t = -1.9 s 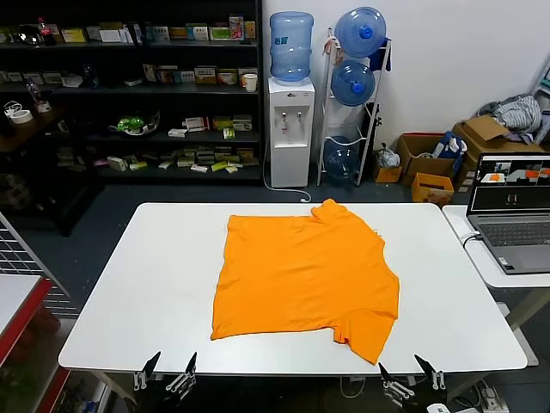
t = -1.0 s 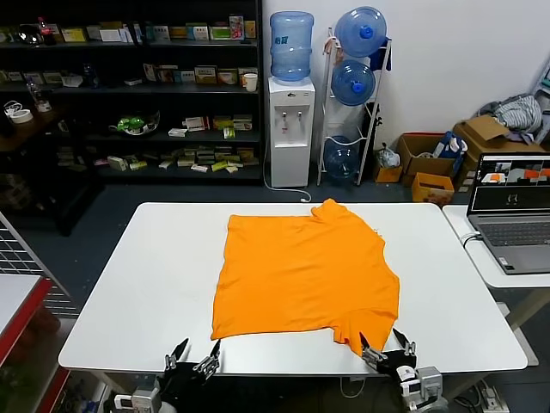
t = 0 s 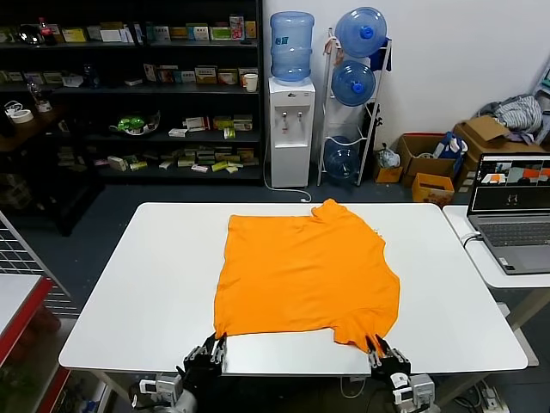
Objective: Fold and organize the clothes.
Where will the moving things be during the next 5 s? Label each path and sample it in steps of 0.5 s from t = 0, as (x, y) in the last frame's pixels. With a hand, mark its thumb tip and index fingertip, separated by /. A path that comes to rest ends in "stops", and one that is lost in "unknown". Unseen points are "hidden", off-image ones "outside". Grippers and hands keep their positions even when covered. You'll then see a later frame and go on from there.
orange T-shirt: (308, 277) (310, 282) (310, 299) (310, 290) (310, 282) (309, 274) (309, 274) (309, 274) (309, 274) (309, 274) (306, 290)
robot's left gripper: (217, 338) (212, 340) (206, 354) (210, 312) (214, 292) (211, 299) (210, 316) (214, 312) (218, 314) (214, 313) (200, 330)
robot's right gripper: (376, 347) (384, 355) (389, 357) (382, 299) (366, 286) (383, 291) (396, 308) (397, 313) (396, 314) (400, 314) (408, 332)

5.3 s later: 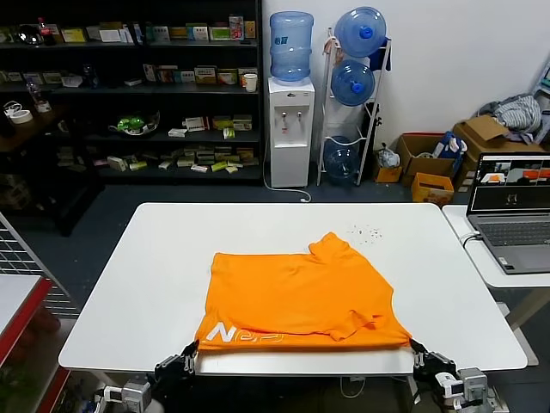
orange T-shirt: (304, 299) (303, 309) (303, 309) (303, 309) (303, 309) (303, 309) (303, 307) (302, 304) (301, 313) (301, 322) (302, 325)
robot's left gripper: (194, 346) (194, 343) (199, 291) (204, 264) (210, 261) (213, 264) (216, 262) (210, 256) (209, 271) (211, 289) (214, 300)
robot's right gripper: (416, 349) (410, 331) (384, 265) (356, 248) (351, 250) (347, 254) (346, 253) (352, 249) (372, 271) (381, 293) (386, 305)

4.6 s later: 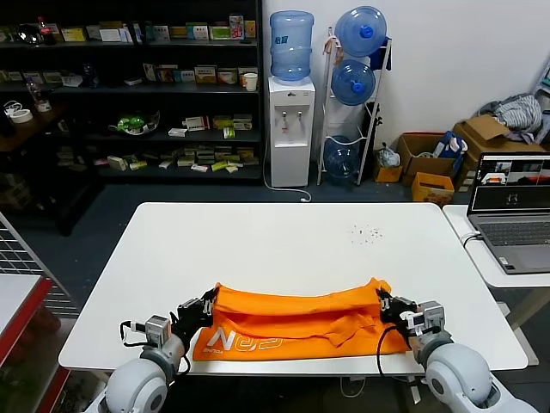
orange T-shirt: (302, 324) (303, 325) (303, 326) (303, 326) (301, 326) (271, 325) (209, 321) (211, 318) (214, 317) (220, 317) (220, 318)
robot's left gripper: (213, 292) (213, 302) (209, 316) (209, 320) (211, 323) (197, 317) (113, 302) (117, 286) (198, 297) (231, 298) (239, 294)
robot's right gripper: (382, 297) (387, 306) (393, 307) (395, 307) (395, 307) (391, 305) (380, 300) (379, 302) (379, 306) stops

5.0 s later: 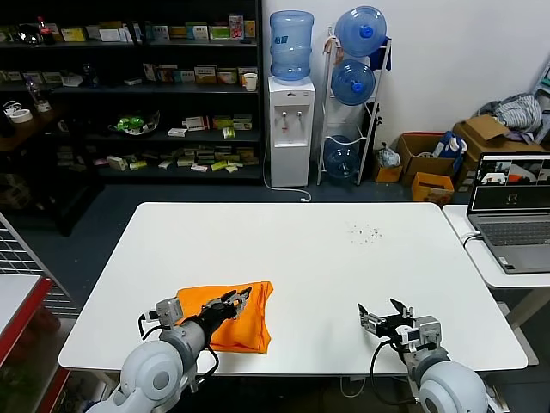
orange T-shirt: (220, 318) (220, 318) (220, 318) (220, 318) (220, 318) (221, 317) (194, 307) (132, 296) (167, 293) (211, 292) (267, 296)
hand on the left: outside outside (471, 106)/(467, 114) (405, 104)/(401, 111) (366, 106)/(363, 113) outside outside (43, 58)/(35, 62) outside outside outside
hand on the right: outside outside (474, 108)/(474, 116) (410, 111)/(412, 119) (341, 121)/(344, 130) (256, 133)/(260, 142) (170, 133)/(174, 140) (63, 138)/(70, 148) outside outside outside
robot's left gripper: (239, 294) (191, 298) (163, 308) (166, 312) (173, 317) (178, 311) (157, 293) (94, 280) (114, 280) (243, 280) (298, 279)
robot's right gripper: (379, 308) (376, 308) (377, 309) (378, 309) (378, 309) (377, 309) (374, 299) (373, 297) (374, 299) (384, 306) (387, 308)

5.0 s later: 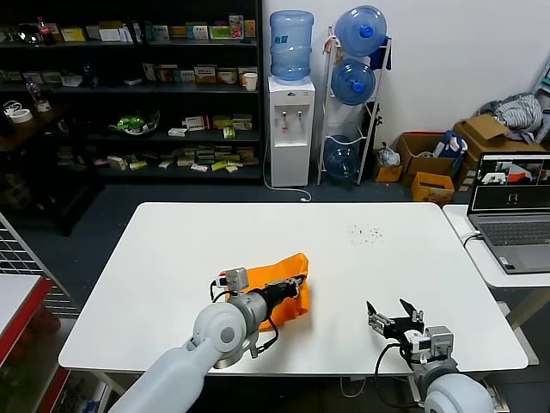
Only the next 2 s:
orange T-shirt: (267, 296) (273, 298) (278, 300) stops
robot's left gripper: (298, 279) (311, 280) (245, 273) (162, 292) (138, 301)
robot's right gripper: (387, 308) (388, 304) (391, 294) (413, 290) (425, 295)

